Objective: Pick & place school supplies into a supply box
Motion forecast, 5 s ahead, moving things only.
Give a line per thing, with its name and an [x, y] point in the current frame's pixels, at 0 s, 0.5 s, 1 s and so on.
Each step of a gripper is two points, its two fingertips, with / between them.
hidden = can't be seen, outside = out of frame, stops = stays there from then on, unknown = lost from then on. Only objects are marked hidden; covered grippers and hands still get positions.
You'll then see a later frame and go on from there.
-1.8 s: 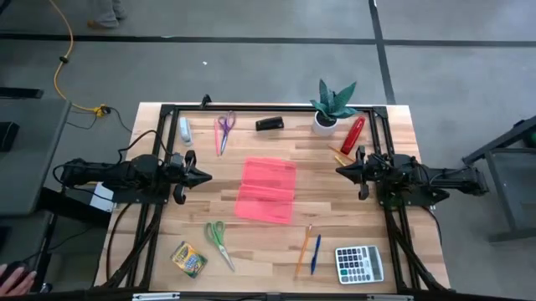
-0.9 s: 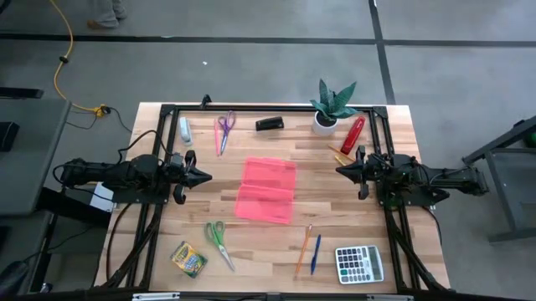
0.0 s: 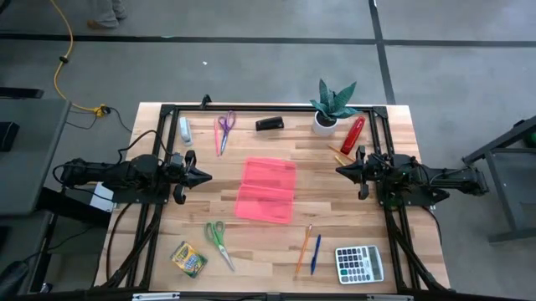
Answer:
robot's left gripper: [212, 179]/[212, 179] [211, 174]/[211, 175] [213, 149]/[213, 149] [226, 129]/[226, 129] [219, 129]/[219, 129] [210, 123]/[210, 123] [214, 129]/[214, 129] [213, 135]/[216, 136] [215, 132]/[223, 132] [214, 134]/[219, 134] [208, 130]/[213, 130]
robot's right gripper: [335, 170]/[335, 170] [335, 170]/[335, 170] [335, 170]/[335, 170] [335, 170]/[335, 170] [335, 170]/[335, 170] [365, 133]/[365, 133] [336, 128]/[336, 128] [333, 124]/[333, 124] stops

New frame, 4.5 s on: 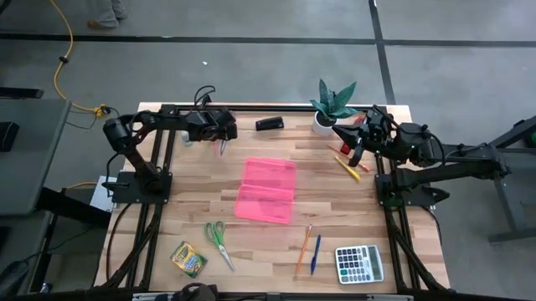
pink pen: [216, 138] [215, 138] [214, 137] [214, 137] [223, 122] [240, 139] [240, 149] hidden hidden hidden [265, 198]
robot's left gripper: [214, 134]/[219, 134] [208, 130]/[213, 130] [209, 136]/[214, 136] [214, 134]/[214, 134] [226, 114]/[226, 114] [243, 139]/[243, 139] [238, 149]/[238, 149] [251, 170]/[251, 170] [265, 196]/[265, 196] [262, 204]/[262, 204] [261, 201]/[259, 206]
robot's right gripper: [332, 127]/[332, 127] [332, 127]/[332, 126] [332, 127]/[332, 127] [332, 127]/[332, 127] [332, 127]/[332, 127] [329, 139]/[329, 139] [322, 148]/[322, 148] [320, 150]/[320, 150] stops

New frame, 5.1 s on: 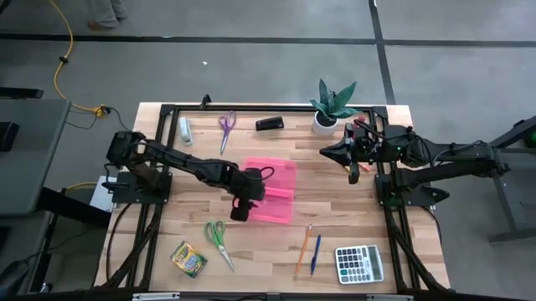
purple scissors: [226, 129] [226, 129] [226, 129] [226, 129] [226, 129] [226, 129] [226, 129] [226, 129] [227, 129] [229, 116] [248, 137]
robot's left gripper: [259, 199]/[257, 206] [250, 157]/[250, 167] [221, 148]/[220, 158] [221, 145]/[221, 155] [217, 110]/[225, 114] [215, 120]/[223, 122] [221, 133]/[228, 134] [222, 134]/[228, 136] [225, 133]/[227, 133] [229, 120]/[231, 120] [246, 127]/[247, 129]

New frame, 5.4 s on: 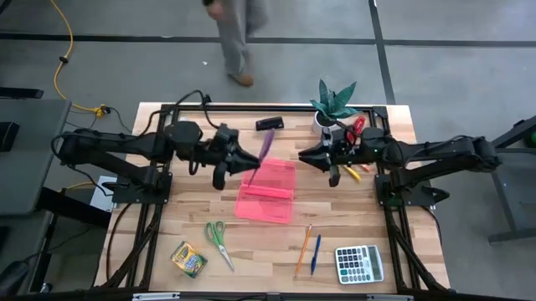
purple scissors: [263, 153] [269, 169] [271, 173] [273, 172] [279, 163] [284, 158] [279, 173] [274, 189] [269, 198] [265, 201] [265, 203]
robot's left gripper: [260, 161]/[260, 164] [264, 180]/[262, 182] [267, 182]/[265, 184] [267, 181]/[265, 182] [263, 147]/[257, 152] [226, 116]/[229, 125] [210, 104]/[214, 113] [209, 102]/[214, 110] stops
robot's right gripper: [298, 157]/[298, 153] [289, 163]/[285, 146] [287, 172]/[279, 157] [284, 165]/[284, 164] [305, 157]/[304, 156] [291, 153]/[291, 153] [267, 189]/[267, 189] [268, 192]/[268, 192] [270, 194]/[270, 194] [267, 199]/[266, 198] [272, 203]/[268, 198]

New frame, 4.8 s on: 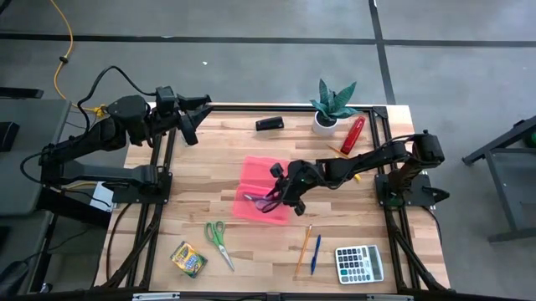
robot's left gripper: [208, 99]/[213, 107] [208, 99]/[213, 107] [208, 100]/[213, 108] [211, 104]/[215, 112] [210, 103]/[214, 112] [211, 104]/[215, 112] [216, 113]/[218, 122] [230, 146]/[229, 154] [230, 158]/[229, 168] [230, 185]/[227, 196] [217, 226]/[209, 234]
robot's right gripper: [269, 201]/[267, 197] [277, 209]/[272, 201] [278, 206]/[274, 197] [270, 207]/[270, 207] [260, 221]/[260, 221] [264, 215]/[264, 215] [279, 184]/[279, 184] [304, 165]/[304, 165] stops

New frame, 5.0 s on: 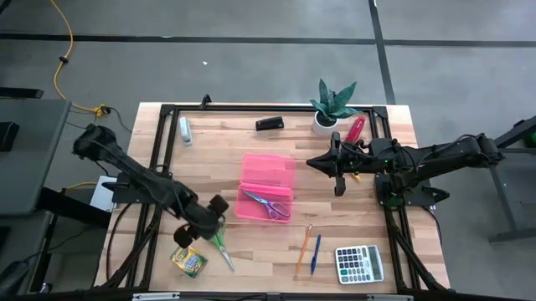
green scissors: [219, 241] [219, 241] [220, 240] [227, 229] [240, 210] [255, 197] [259, 195] [259, 196] [259, 196] [260, 199] [257, 201]
robot's left gripper: [217, 226]/[209, 234] [217, 226]/[210, 232] [217, 227]/[209, 232] [211, 225]/[209, 227] [235, 184]/[235, 184] [247, 164]/[247, 165] [252, 168]/[252, 168] [252, 159]/[252, 159] [252, 156]/[252, 156] stops
robot's right gripper: [306, 162]/[306, 162] [306, 162]/[306, 162] [306, 163]/[306, 163] [306, 163]/[306, 163] [306, 162]/[306, 162] [306, 161]/[306, 161] [302, 160]/[302, 160] [280, 166]/[280, 166] [278, 172]/[278, 172] [281, 187]/[281, 187] [286, 180]/[286, 180]

